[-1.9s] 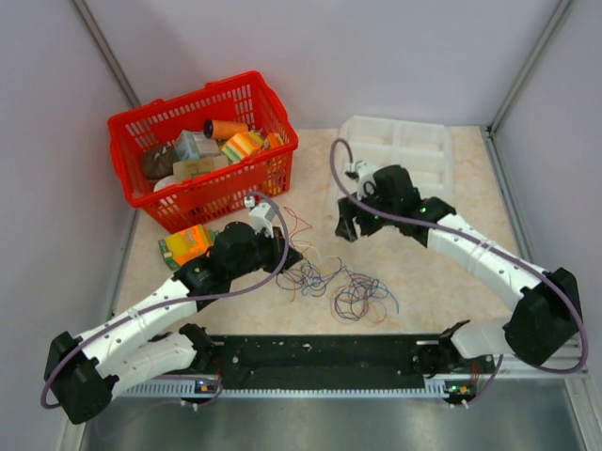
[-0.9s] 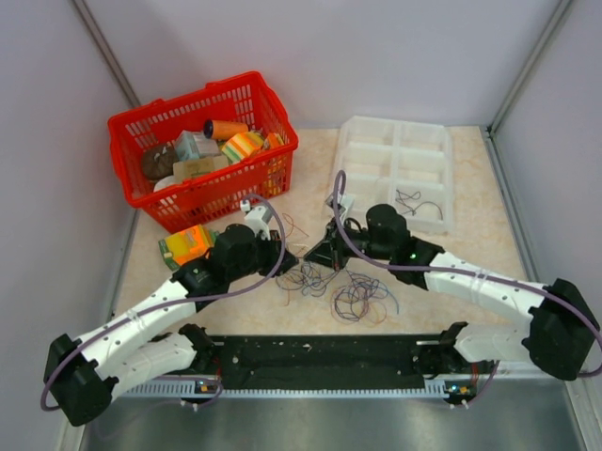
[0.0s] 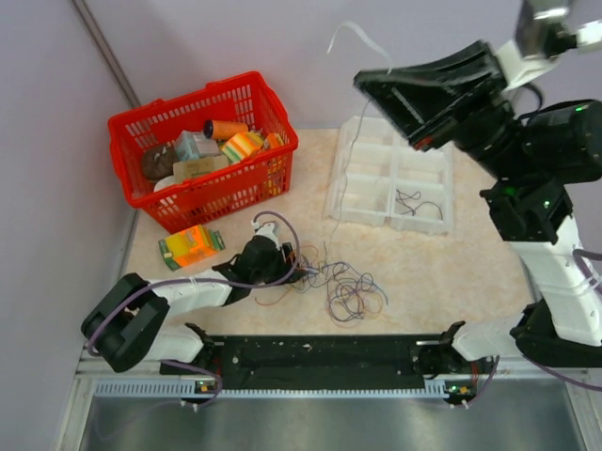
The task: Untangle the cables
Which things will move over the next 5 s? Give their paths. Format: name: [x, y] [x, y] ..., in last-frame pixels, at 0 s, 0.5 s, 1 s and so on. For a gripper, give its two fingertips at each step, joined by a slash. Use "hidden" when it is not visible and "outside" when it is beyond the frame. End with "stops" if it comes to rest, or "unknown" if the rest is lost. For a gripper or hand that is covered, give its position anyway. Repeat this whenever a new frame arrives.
white cable: [352, 148] [413, 98] [425, 154] [433, 119] [410, 126] [385, 134] [363, 147] [368, 192] stops
red cable: [287, 275] [263, 281] [262, 274] [285, 265] [287, 267] [288, 268] [289, 270] [296, 262] [295, 256] [294, 256] [299, 237]
dark purple cable: [312, 276] [297, 275] [292, 276] [304, 281] stops
tangle of multicoloured cables: [343, 289] [331, 292] [327, 292] [334, 293] stops
robot's left gripper: [289, 274]/[304, 272] [270, 275]/[285, 272] [254, 277]/[269, 273] [268, 260]/[288, 262] [269, 228]/[292, 234] [263, 256]/[289, 261] [267, 285]/[286, 289] [282, 267]/[287, 268] [281, 253]/[286, 254] [283, 253]/[288, 255] [279, 255]/[293, 259]
robot's right gripper: [359, 73]/[359, 73] outside outside outside outside outside [372, 67]/[372, 66] [346, 238]/[347, 238] [313, 272]/[318, 267] [293, 259]/[302, 240] [283, 244]/[283, 244]

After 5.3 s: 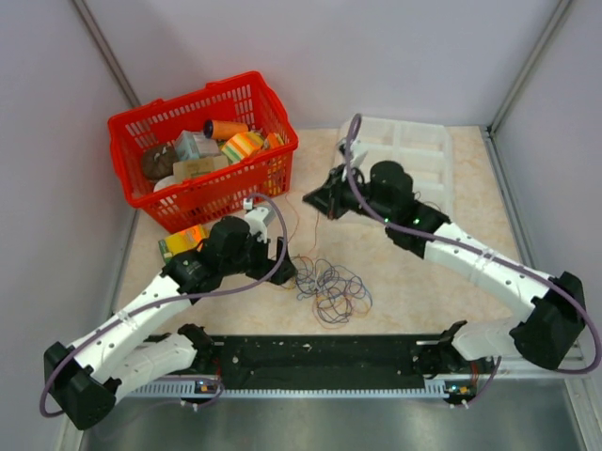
white cable: [373, 192] [373, 192] [373, 192] [373, 192] [373, 192] [370, 187] [367, 181] [373, 174] [421, 159] [421, 161] [405, 152]
red cable: [303, 224] [365, 155] [367, 161] [369, 168] stops
dark purple cable: [305, 276] [305, 276] [305, 276] [305, 276] [305, 276] [304, 278] [303, 279] [302, 280] [294, 282] stops
robot's left gripper: [271, 263]/[296, 270] [272, 267]/[294, 274] [288, 267]/[309, 272] [291, 264]/[311, 268] [295, 258]/[310, 260] [294, 261]/[308, 262] [307, 251]/[320, 247] [304, 278]/[311, 275] [284, 278]/[297, 275] [280, 267]/[295, 266] [277, 267]/[295, 267]
robot's right gripper: [304, 197]/[304, 197] [360, 131]/[360, 131] [365, 141]/[365, 141] [358, 155]/[376, 152] [321, 235]/[339, 236] [309, 245]/[310, 245] [319, 225]/[319, 225] [358, 131]/[358, 130] [598, 32]/[599, 32] [440, 87]/[440, 87] [415, 55]/[416, 55]

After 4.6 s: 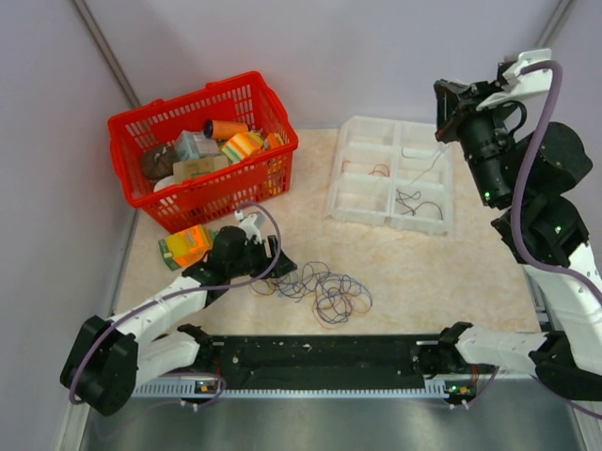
white cable: [421, 160] [399, 150] [402, 131] [413, 113] [382, 127] [372, 125] [368, 120] [363, 119] [353, 146] [358, 131] [366, 99]
robot's right gripper: [439, 80]/[440, 80] [402, 54]/[402, 54] [390, 75]/[390, 75] [424, 2]/[424, 2] [375, 41]/[375, 41] outside outside [361, 27]/[361, 27] [345, 70]/[345, 70] [343, 69]/[343, 69] outside

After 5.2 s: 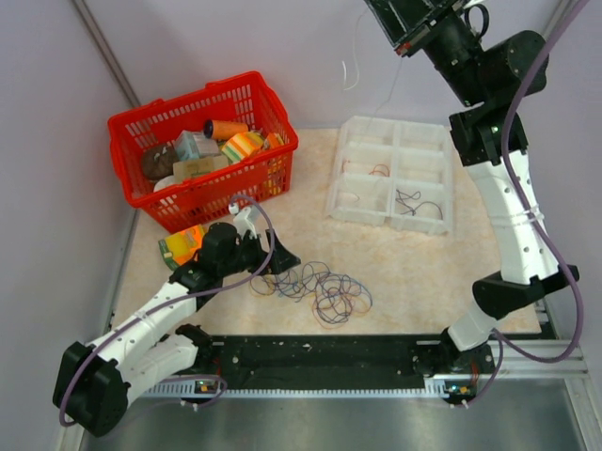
white cable: [369, 88] [366, 115] [362, 146] [360, 172] [361, 185] [363, 195] [363, 195] [367, 195] stops
robot's right gripper: outside [359, 2]/[359, 1] [350, 51]/[351, 51] [368, 119]/[369, 119] [356, 174]/[357, 174] [359, 193]/[359, 193] [349, 194]/[373, 193] [399, 168]/[417, 171] [400, 175]/[401, 175] [365, 174]/[366, 174] [373, 198]/[373, 198]

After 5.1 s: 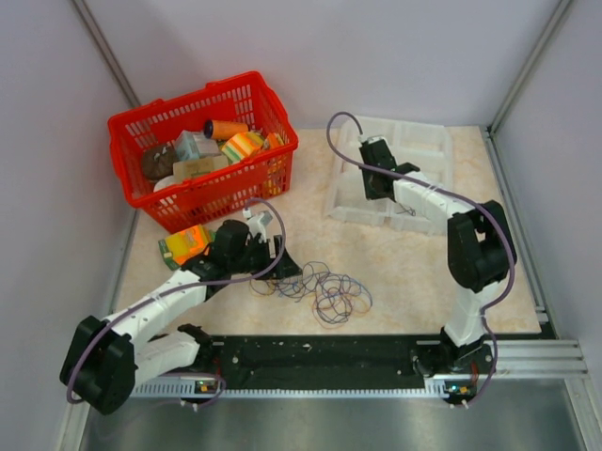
dark purple cable: [290, 280] [290, 280] [289, 278] [284, 270] [258, 239] [236, 232] [245, 224] [282, 232] [312, 203] [328, 194] [353, 181]
tangle of multicoloured cables: [329, 294] [329, 294] [329, 294] [329, 293] [327, 289] [327, 289] [326, 289] [332, 284] stops
robot's left gripper: [285, 272]/[301, 271] [266, 266]/[288, 264] [265, 255]/[281, 255] [275, 251]/[275, 251] [218, 174]/[218, 174] [223, 154]/[223, 154] [224, 163]/[224, 163] [247, 179]/[247, 179] [287, 234]/[307, 243] [325, 238]/[338, 251] [319, 270]/[319, 270]
robot's right gripper: [376, 193]/[377, 193] [358, 199]/[378, 193] [321, 255]/[336, 250] [318, 291]/[329, 288] [320, 290]/[332, 288] [314, 249]/[331, 238] [257, 267]/[266, 249] [270, 227]/[270, 226] [302, 168]/[302, 167] [297, 177]/[297, 177] [348, 108]/[348, 108]

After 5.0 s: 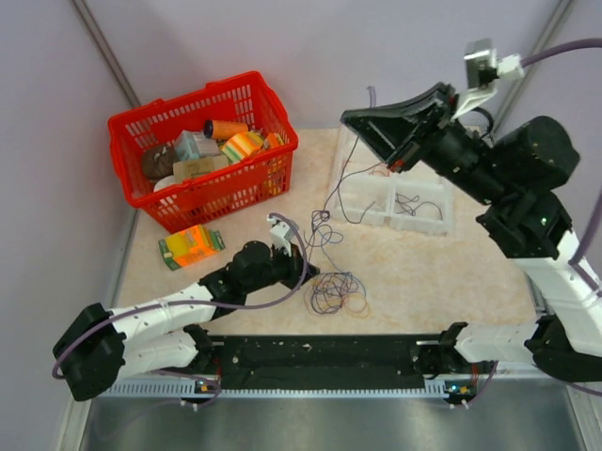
dark purple cable: [348, 184] [407, 144] [431, 127] [447, 151] [450, 174] [436, 179] [433, 184] [430, 186] [430, 181] [431, 176] [423, 189]
robot's left gripper: [319, 270]/[319, 270] [299, 260]/[299, 260] [294, 278]/[294, 278] [272, 276]/[272, 276] [274, 281]/[274, 281] [284, 270]/[284, 270] [284, 266]/[284, 266] [285, 263]/[285, 263] [285, 263]/[285, 263] [286, 263]/[286, 263] [290, 254]/[290, 254]
robot's right gripper: [343, 112]/[343, 112] [426, 53]/[426, 53] [473, 46]/[474, 46] [475, 34]/[476, 34] [491, 48]/[491, 48] [442, 116]/[442, 116] [446, 109]/[446, 109] [448, 119]/[448, 119] [443, 123]/[443, 123] [450, 112]/[451, 112] [426, 141]/[426, 141]

